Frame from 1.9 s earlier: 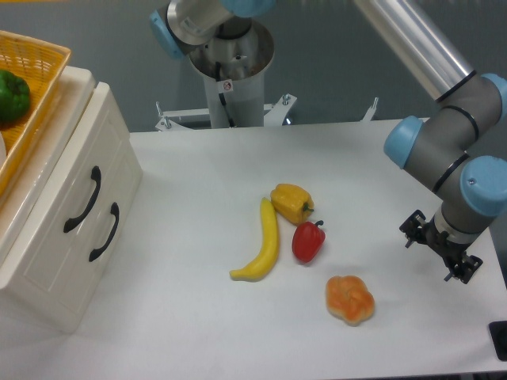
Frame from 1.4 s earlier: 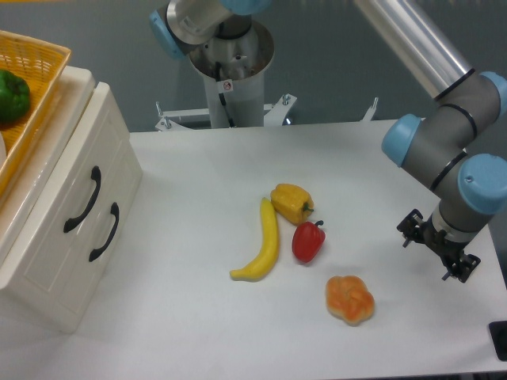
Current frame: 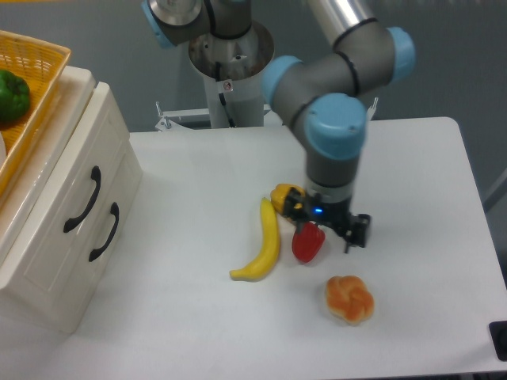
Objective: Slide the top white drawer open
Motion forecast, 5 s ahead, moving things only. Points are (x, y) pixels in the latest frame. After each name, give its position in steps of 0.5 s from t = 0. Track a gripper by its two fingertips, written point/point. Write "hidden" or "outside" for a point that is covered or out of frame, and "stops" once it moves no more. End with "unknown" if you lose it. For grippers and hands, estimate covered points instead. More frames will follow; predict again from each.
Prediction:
gripper: (343, 248)/(298, 231) (277, 247)/(229, 234) (224, 227)/(178, 213) (187, 223)/(140, 208) (169, 213)/(122, 200) (144, 211)/(95, 194) (138, 211)/(90, 193) (134, 211)/(87, 194) (136, 214)/(89, 197) (139, 216)/(93, 199) (144, 217)/(98, 201)

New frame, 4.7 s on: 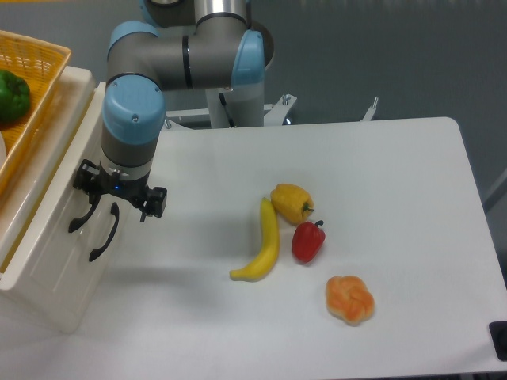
top white drawer: (46, 189) (47, 190) (48, 191) (51, 192) (54, 192) (57, 194) (61, 195) (66, 197) (71, 199) (76, 200) (80, 202)
gripper: (143, 217)/(97, 201) (144, 217)/(98, 201) (146, 219)/(100, 202) (151, 219)/(106, 203) (156, 220)/(110, 203) (165, 222)/(119, 205) (170, 224)/(125, 207) (177, 226)/(131, 209) (188, 228)/(142, 212) (194, 231)/(147, 216) (202, 232)/(156, 216)

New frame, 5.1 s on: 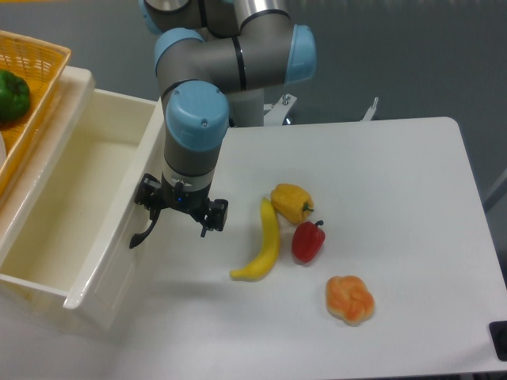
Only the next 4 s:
top white drawer: (81, 202) (86, 203) (91, 205) (95, 207) stops
gripper: (202, 232)/(156, 216) (208, 232)/(162, 217) (216, 233)/(170, 218) (224, 234)/(178, 219) (226, 234)/(180, 219) (225, 235)/(179, 221) (225, 236)/(179, 221) (226, 236)/(179, 221) (253, 240)/(204, 226)

